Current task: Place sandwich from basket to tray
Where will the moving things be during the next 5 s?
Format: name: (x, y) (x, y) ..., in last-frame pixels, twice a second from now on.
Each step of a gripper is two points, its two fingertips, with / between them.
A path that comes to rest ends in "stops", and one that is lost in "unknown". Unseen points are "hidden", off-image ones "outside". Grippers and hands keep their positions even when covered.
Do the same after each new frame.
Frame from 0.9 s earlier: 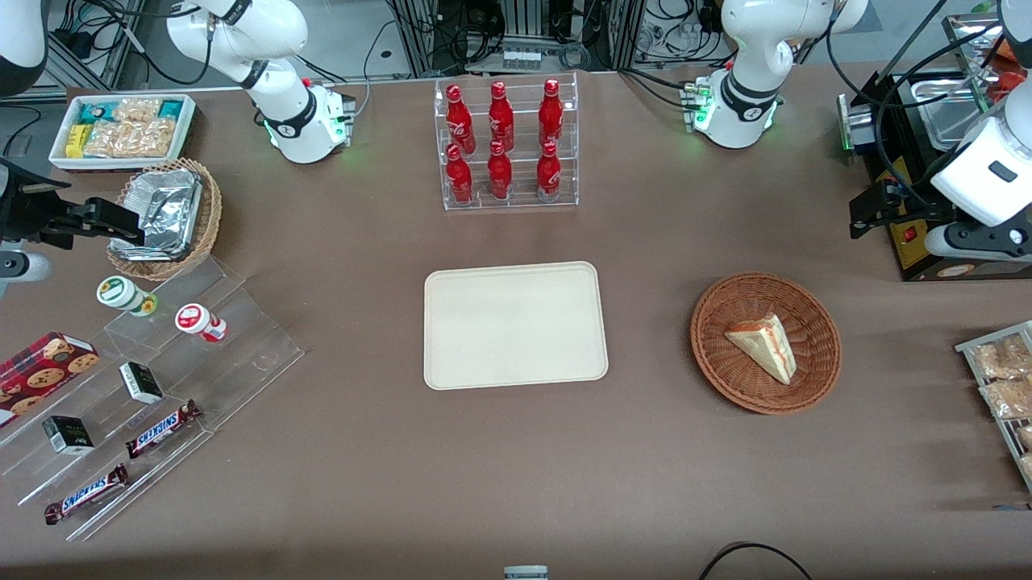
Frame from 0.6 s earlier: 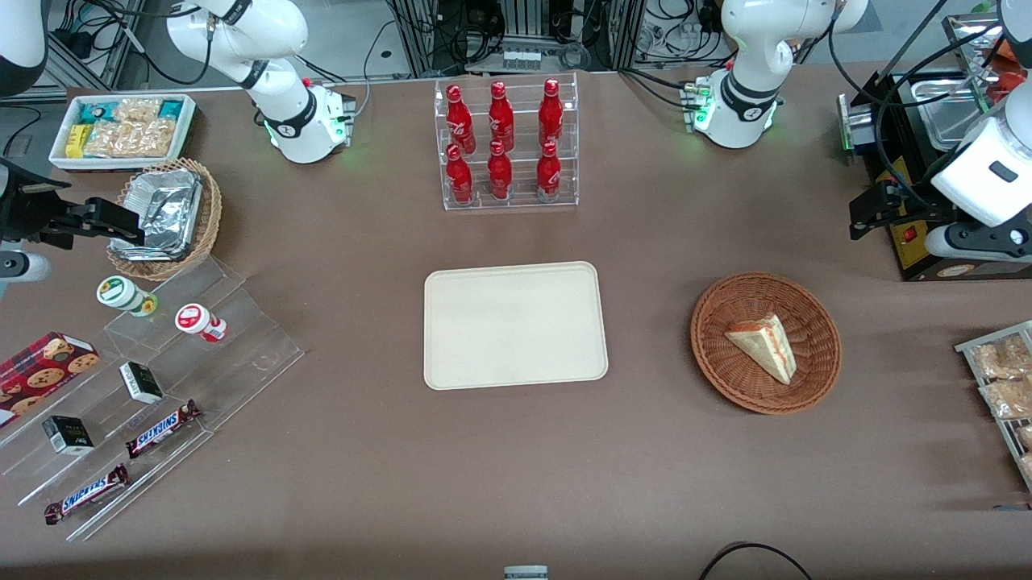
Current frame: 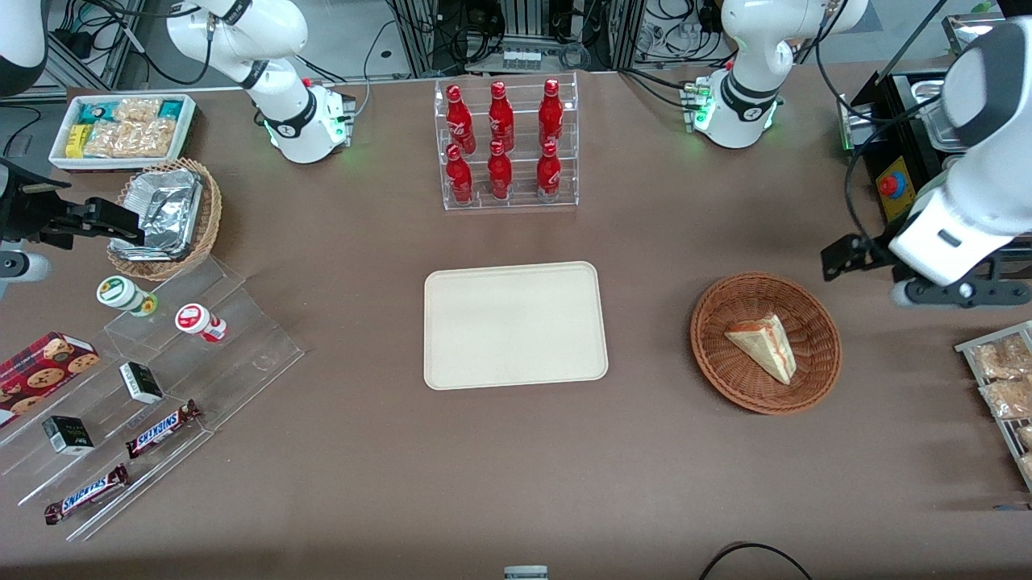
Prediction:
triangular sandwich: (766, 346) (766, 346) (766, 346) (766, 346) (766, 346) (766, 346) (770, 348) (740, 336) (701, 323) (632, 320) (562, 316)
gripper: (828, 275)/(892, 275) (798, 316)/(848, 299) (775, 335)/(810, 309) (761, 340)/(794, 314) (754, 344)/(786, 319) (752, 347)/(775, 328) (762, 341)/(771, 335) (780, 320)/(786, 316) (689, 303)/(697, 301) (598, 292)/(606, 291) (543, 288)/(551, 289)

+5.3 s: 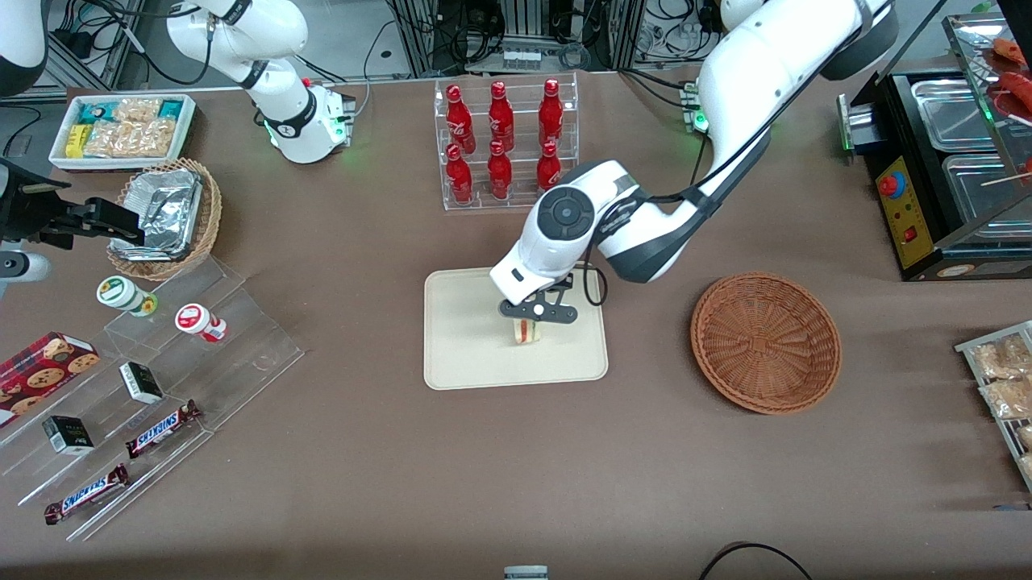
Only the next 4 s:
gripper: (525, 290)/(533, 291) (514, 297)/(521, 297) (505, 294)/(526, 295) (494, 303)/(539, 306) (566, 313)/(620, 304) (672, 326)/(726, 307) (758, 316)/(816, 298) (816, 270)/(879, 257) (868, 235)/(933, 231)

